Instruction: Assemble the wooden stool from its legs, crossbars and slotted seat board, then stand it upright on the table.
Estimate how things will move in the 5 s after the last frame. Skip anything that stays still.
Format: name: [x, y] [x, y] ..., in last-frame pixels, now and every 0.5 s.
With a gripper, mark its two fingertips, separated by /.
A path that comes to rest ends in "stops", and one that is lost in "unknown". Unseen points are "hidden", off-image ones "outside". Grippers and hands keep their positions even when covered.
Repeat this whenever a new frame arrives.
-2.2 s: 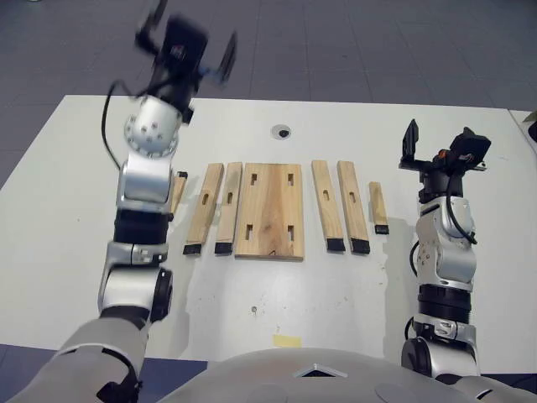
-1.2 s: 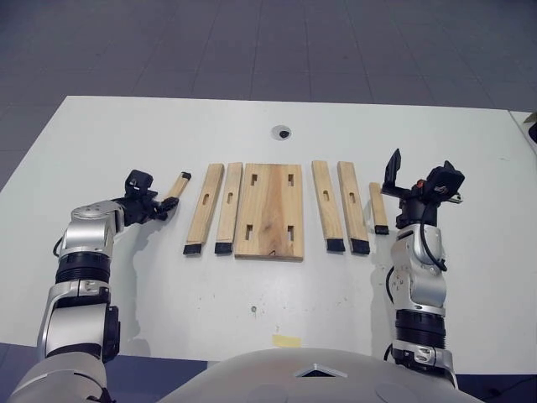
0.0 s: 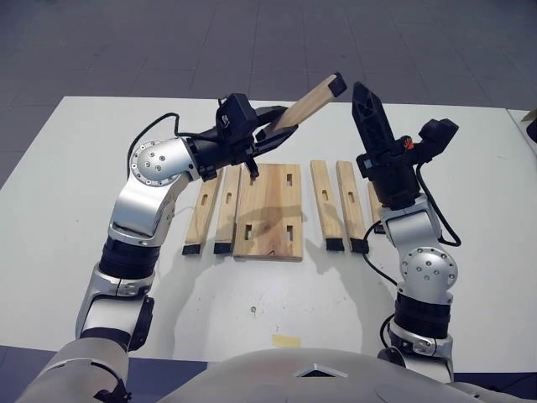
short wooden crossbar: [302, 108] [313, 132] [316, 140] [322, 154] [352, 187] [351, 176] [347, 178] [343, 180] [342, 181] [344, 183] [345, 185]
left gripper: [287, 107]/[298, 126] [299, 129]/[309, 147] [302, 137]/[310, 155] [289, 131]/[302, 151] [221, 76]/[261, 92] [223, 91]/[268, 110] [227, 98]/[271, 117] [230, 106]/[274, 125] [233, 110]/[277, 128] [233, 108]/[278, 129] [231, 112]/[275, 137]
right gripper: [357, 82]/[364, 94] [333, 84]/[342, 99] [328, 106]/[338, 116] [339, 118]/[349, 126] [367, 160]/[378, 165] [365, 149]/[378, 153] [356, 151]/[367, 153] [347, 153]/[357, 154] [340, 155]/[349, 154] [339, 156]/[347, 155] [343, 157]/[356, 154]

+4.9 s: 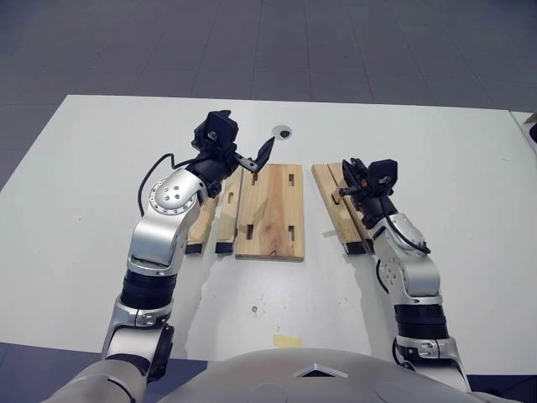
short wooden crossbar: [346, 186] [343, 185] [340, 184] [339, 184] [345, 184] [345, 184] [344, 182] [347, 181] [350, 180] [345, 166] [336, 142]
slotted wooden leg: [337, 208] [337, 209] [337, 209] [337, 209] [338, 209] [337, 209] [335, 209] [335, 208] [338, 208] [330, 191] [314, 161]
left gripper: [231, 112]/[274, 137] [232, 113]/[275, 138] [233, 115]/[276, 139] [234, 122]/[277, 144] [228, 131]/[271, 149] [196, 143]/[240, 156] [177, 152]/[221, 164] [178, 159]/[222, 170] [183, 167]/[226, 179] [202, 150]/[239, 157] [230, 115]/[258, 114]
right gripper: [344, 160]/[354, 159] [337, 141]/[362, 137] [329, 123]/[369, 115] [319, 121]/[361, 114] [319, 116]/[353, 115] [315, 166]/[347, 164] [316, 220]/[350, 219] [327, 228]/[360, 229] [336, 228]/[365, 226] [332, 217]/[360, 213] [320, 198]/[346, 192]

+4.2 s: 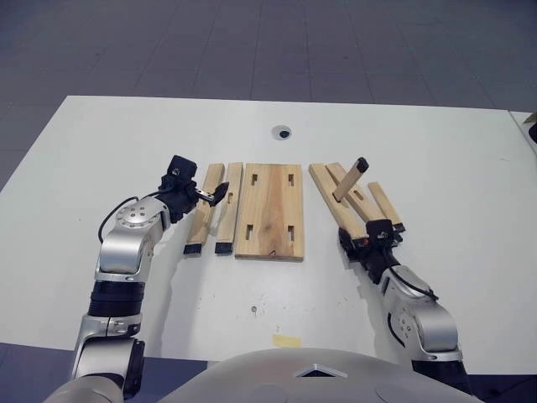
short wooden crossbar: [351, 180] [341, 156] [332, 133] [323, 110] [326, 114] [330, 118] [294, 92] [258, 160] [239, 166] [221, 172] [211, 165]
slotted wooden leg: [228, 207] [228, 207] [228, 207] [228, 207] [228, 207] [228, 207] [228, 207] [217, 206] stops
slotted wooden seat board: [271, 211] [271, 211] [271, 211] [271, 211] [271, 211] [271, 211] [271, 211] [261, 211] stops
slotted wooden leg: [339, 208] [324, 179] [308, 149] [293, 120] [289, 118] [286, 117] [245, 86] [221, 139] [204, 155] [187, 171] [180, 172]
left gripper: [185, 170]/[228, 182] [213, 136]/[247, 139] [242, 101]/[266, 97] [270, 66]/[284, 54] [270, 65]/[284, 53] [270, 64]/[284, 52] [226, 36]/[237, 23] [207, 97]/[224, 98] [182, 115]/[198, 113] [157, 133]/[171, 128] [146, 135]/[159, 129]
right gripper: [340, 228]/[368, 225] [328, 209]/[354, 204] [315, 191]/[341, 184] [303, 173]/[328, 163] [300, 175]/[325, 165] [296, 177]/[322, 166] [309, 201]/[339, 186] [268, 241]/[296, 210] [285, 235]/[317, 209] [302, 229]/[337, 209] [301, 231]/[337, 210]

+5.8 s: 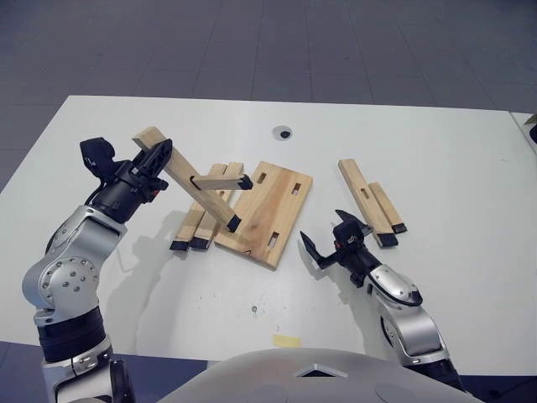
short wooden crossbar: [222, 182] [235, 196] [250, 206] [269, 201] stops
slotted wooden leg: [217, 206] [218, 207] [219, 208] [217, 207] [216, 205] [216, 205] [216, 205] [216, 205] [218, 206] [222, 208] [228, 212]
slotted wooden seat board: [264, 214] [264, 214] [267, 213] [279, 208] stops
slotted wooden leg: [189, 179] [198, 184] [210, 187] [229, 180] [223, 179] stops
left gripper: [157, 144]/[171, 140] [171, 154]/[188, 152] [188, 160]/[208, 160] [207, 122]/[233, 123] [177, 26]/[229, 28] [154, 156]/[197, 166] [136, 203]/[177, 216] [137, 203]/[175, 214] [159, 213]/[186, 221] [165, 216]/[185, 226] [167, 217]/[182, 231]
right gripper: [300, 231]/[336, 210] [300, 229]/[335, 207] [300, 225]/[335, 202] [300, 216]/[336, 193] [299, 218]/[334, 195] [298, 232]/[334, 212] [298, 236]/[335, 216] [300, 233]/[336, 213] stops

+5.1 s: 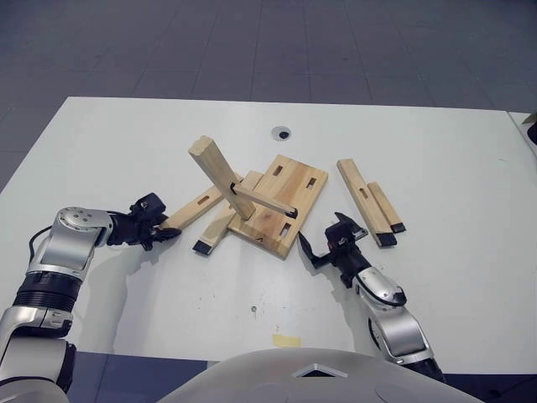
short wooden crossbar: [264, 201] [264, 201] [264, 201] [264, 201] [264, 201] [264, 201] [284, 208] [313, 217] [325, 219] [337, 221] [331, 199]
slotted wooden leg: [198, 206] [188, 92] [231, 76] [274, 60] [321, 53] [371, 56] [426, 91] [462, 131] [453, 124] [443, 117] [416, 134]
slotted wooden seat board: [279, 206] [279, 206] [279, 206] [279, 206] [279, 206] [279, 206] [286, 208] [296, 213] [299, 215] [303, 218] [297, 203]
slotted wooden leg: [222, 179] [222, 179] [222, 179] [222, 179] [222, 179] [222, 179] [239, 194] [264, 215] [280, 222] [295, 229] [290, 207]
left gripper: [167, 217]/[181, 232] [165, 132]/[186, 140] [191, 112]/[211, 129] [218, 92]/[236, 118] [212, 60]/[243, 83] [176, 19]/[235, 26] [189, 72]/[237, 94] [237, 168]/[256, 215] [269, 184]/[286, 226] [301, 200]/[316, 237] [301, 181]/[314, 205]
right gripper: [299, 232]/[335, 212] [335, 177]/[377, 166] [333, 105]/[363, 98] [331, 33]/[349, 31] [355, 2]/[365, 7] [403, 6]/[409, 21] [451, 49]/[456, 63] [479, 97]/[487, 105] [466, 89]/[476, 99] [453, 82]/[466, 92] [417, 102]/[432, 108]

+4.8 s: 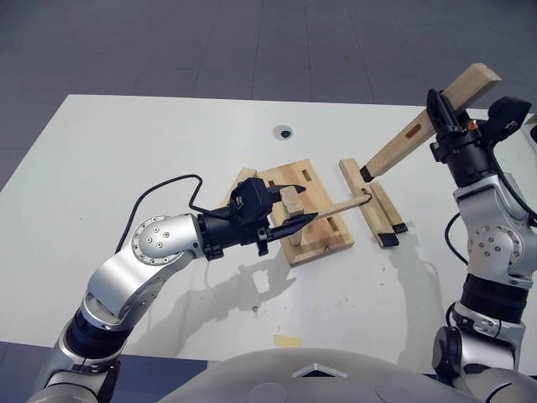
short wooden crossbar: [336, 209] [321, 179] [325, 184] [327, 186] [329, 181] [332, 181] [331, 178] [329, 178] [327, 180] [323, 183] [317, 187]
slotted wooden leg: [428, 123] [392, 156] [368, 161] [368, 164] [369, 155] [372, 158] [370, 154] [366, 155] [364, 160] [360, 165] [356, 170]
slotted wooden seat board: [303, 212] [286, 186] [293, 194] [293, 196] stops
slotted wooden leg: [294, 215] [284, 192] [283, 194] [287, 197] [290, 198] [290, 198] [290, 198] [289, 198] [287, 198] [282, 198] [275, 198]
left gripper: [305, 188]/[318, 213] [294, 167]/[306, 190] [292, 168]/[304, 191] [297, 170]/[310, 193] [301, 172]/[314, 194] [302, 172]/[315, 194] [302, 172]/[315, 194] [301, 172]/[313, 195] [298, 173]/[310, 195] [293, 173]/[304, 196] [286, 174]/[295, 196]
right gripper: [431, 90]/[446, 97] [388, 128]/[403, 128] [359, 137]/[374, 133] [355, 142]/[370, 138] [354, 131]/[369, 127] [358, 133]/[373, 129] [358, 128]/[373, 125] [359, 127]/[374, 125] [357, 132]/[372, 131] [353, 139]/[369, 137] [347, 148]/[363, 144]

